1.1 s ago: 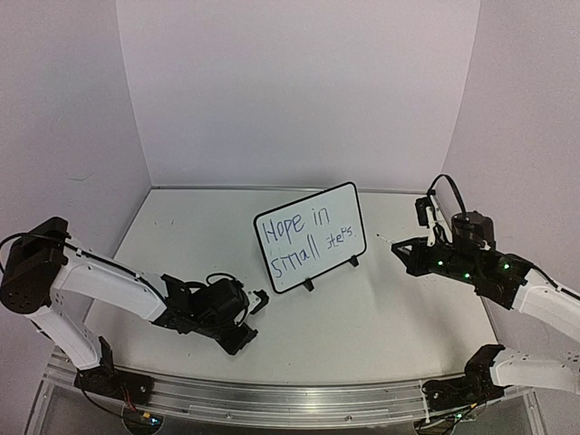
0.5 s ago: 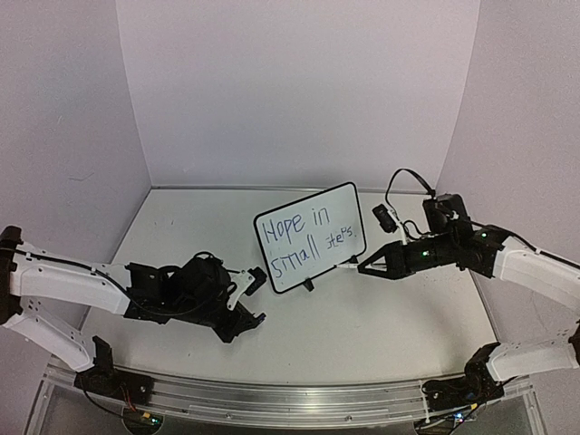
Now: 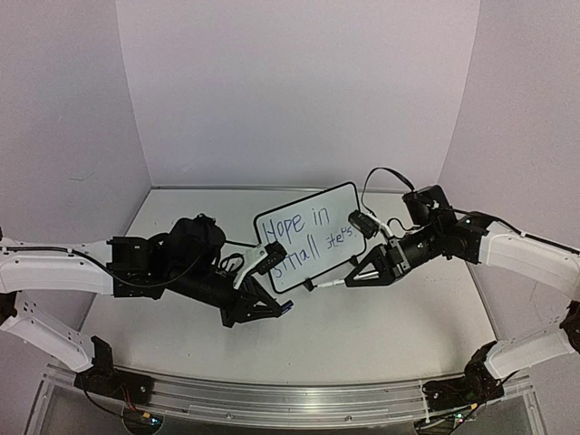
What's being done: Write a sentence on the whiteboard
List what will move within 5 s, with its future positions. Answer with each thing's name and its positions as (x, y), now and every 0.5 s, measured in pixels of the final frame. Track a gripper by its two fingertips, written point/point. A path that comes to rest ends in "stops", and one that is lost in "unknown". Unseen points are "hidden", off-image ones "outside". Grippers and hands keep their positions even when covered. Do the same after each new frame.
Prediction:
white marker pen: (346, 280) (337, 296) (333, 304) (331, 304) (329, 306) (327, 307) (322, 310) (319, 315) (318, 316) (317, 317) (333, 294)
blue marker cap: (285, 307) (287, 318) (289, 321) (290, 322) (290, 322) (292, 323) (295, 323) (295, 326) (295, 328) (296, 329) (311, 301)
left gripper: (281, 314)/(280, 308) (282, 324)/(281, 318) (284, 327)/(284, 322) (285, 328)/(285, 323) (285, 328)/(285, 323) (286, 329)/(286, 323) (289, 329)/(289, 324) (288, 334)/(289, 327) (289, 335)/(290, 329) (289, 336)/(290, 329) (277, 275)/(266, 256)
right gripper: (346, 285)/(345, 279) (338, 301)/(336, 295) (334, 308)/(332, 302) (332, 309)/(329, 303) (330, 312)/(328, 305) (327, 312)/(325, 305) (321, 316)/(318, 310) (317, 320)/(314, 315) (315, 322)/(312, 316) (314, 324)/(311, 318) (329, 299)/(327, 293)

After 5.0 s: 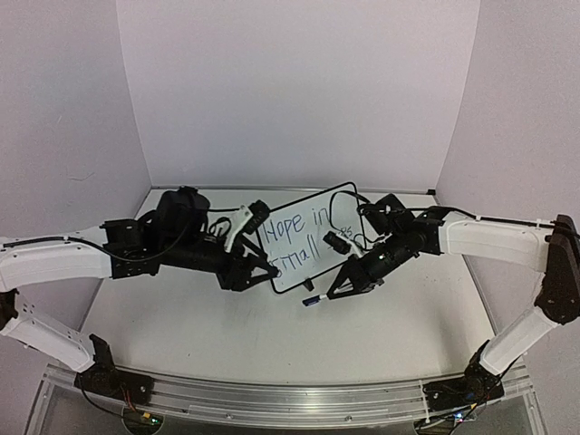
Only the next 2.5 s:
white marker pen: (333, 294) (344, 308) stops
blue marker cap: (311, 301) (324, 301) stops
left gripper: (277, 275)/(266, 256) (236, 249)/(227, 239) (198, 236)/(189, 223) (167, 229)/(158, 214) (147, 234)/(138, 213) (150, 247)/(142, 224)
right gripper: (329, 299)/(327, 293) (340, 299)/(342, 292) (362, 293)/(355, 288) (393, 274)/(388, 261) (424, 263)/(425, 239) (427, 266)/(430, 240)

